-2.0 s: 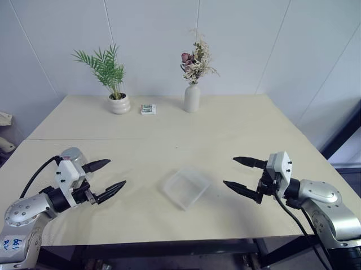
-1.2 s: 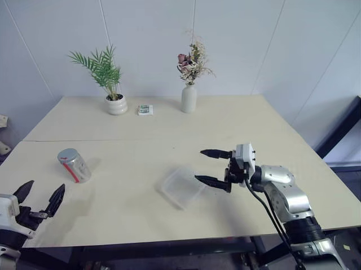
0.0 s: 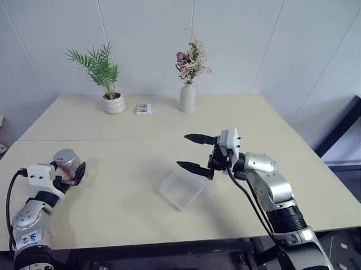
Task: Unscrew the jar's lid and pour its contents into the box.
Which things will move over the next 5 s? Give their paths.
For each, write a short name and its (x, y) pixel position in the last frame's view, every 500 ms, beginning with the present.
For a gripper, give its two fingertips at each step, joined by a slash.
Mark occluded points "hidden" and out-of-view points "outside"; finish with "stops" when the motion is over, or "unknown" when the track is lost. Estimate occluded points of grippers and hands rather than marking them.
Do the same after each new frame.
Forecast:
silver jar with red stripe: (71, 166) (74, 166) (142, 165) (156, 170) (160, 170) (165, 174) (172, 179) (172, 178) (170, 174) (169, 171) (168, 170)
round gray lid with red arrow: (64, 156) (69, 155) (139, 153) (155, 157) (159, 156) (165, 160) (173, 165) (173, 164) (171, 160) (169, 156) (168, 155)
left gripper: (58, 160)/(85, 162) (65, 161)/(84, 160) (139, 157)/(152, 166) (155, 161)/(165, 174) (159, 161)/(168, 174) (166, 164)/(174, 179) (175, 167)/(182, 185) (175, 166)/(182, 183) (172, 163)/(180, 179) (171, 160)/(179, 175) (171, 160)/(178, 173)
right gripper: (184, 137)/(177, 162) (184, 137)/(177, 162) (166, 138)/(154, 164) (160, 142)/(146, 164) (155, 148)/(146, 161) (158, 152)/(154, 169) (162, 158)/(165, 178) (162, 154)/(164, 176) (160, 145)/(159, 171) (161, 140)/(156, 166) (180, 136)/(175, 158)

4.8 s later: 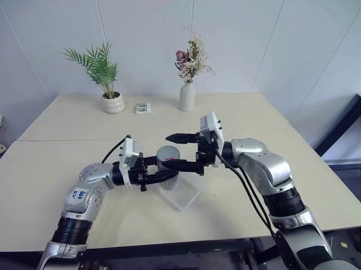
round gray lid with red arrow: (168, 154) (169, 155) (170, 155) (170, 155) (170, 154) (168, 153) (169, 154) (170, 155) (170, 154) (170, 153) (172, 131)
right gripper: (165, 138)/(161, 163) (202, 132)/(195, 151) (182, 134)/(175, 156) (163, 137)/(156, 162) (169, 137)/(163, 161) (178, 137)/(172, 159) (186, 134)/(180, 154) (183, 135)/(178, 155) (172, 139)/(167, 160) (166, 144)/(162, 162) (167, 124)/(163, 137)

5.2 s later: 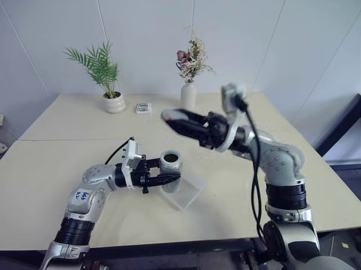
silver jar with red stripe: (170, 171) (162, 167) (156, 158) (154, 152) (145, 156) (150, 145) (157, 136) (165, 139) (174, 142) (183, 146) (177, 141)
round gray lid with red arrow: (174, 116) (242, 153) (257, 169) (250, 179) (249, 180) (249, 180) (252, 181) hidden hidden hidden hidden
small brown pellet: hidden hidden hidden hidden hidden hidden hidden hidden hidden (188, 175) (182, 181)
left gripper: (173, 162)/(181, 176) (163, 158)/(172, 171) (156, 149)/(167, 160) (154, 145)/(165, 154) (146, 147)/(155, 158) (151, 138)/(161, 147) (159, 128)/(168, 137) (167, 132)/(176, 140) (177, 139)/(185, 145) (187, 146)/(195, 149) (180, 140)/(188, 140)
right gripper: (169, 110)/(165, 120) (239, 148)/(231, 156) (255, 164)/(246, 170) (256, 168)/(239, 177) (251, 145)/(239, 164) (239, 148)/(232, 173) (239, 154)/(232, 179) (238, 153)/(231, 177) (236, 152)/(229, 174) (235, 151)/(226, 172) (232, 151)/(224, 172)

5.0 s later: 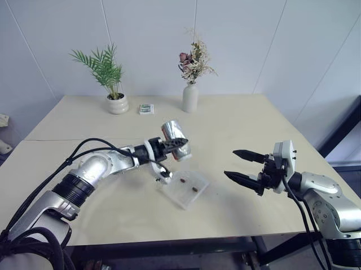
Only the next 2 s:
silver jar with red stripe: (177, 141) (113, 132) (87, 155) (81, 162) (78, 164)
left gripper: (180, 140)/(188, 140) (107, 127)/(122, 128) (79, 149)/(97, 149) (68, 158)/(95, 159) (61, 162)/(92, 162)
right gripper: (232, 151)/(224, 172) (227, 150)/(219, 172) (218, 148)/(212, 172) (215, 147)/(208, 172) (213, 148)/(206, 172)

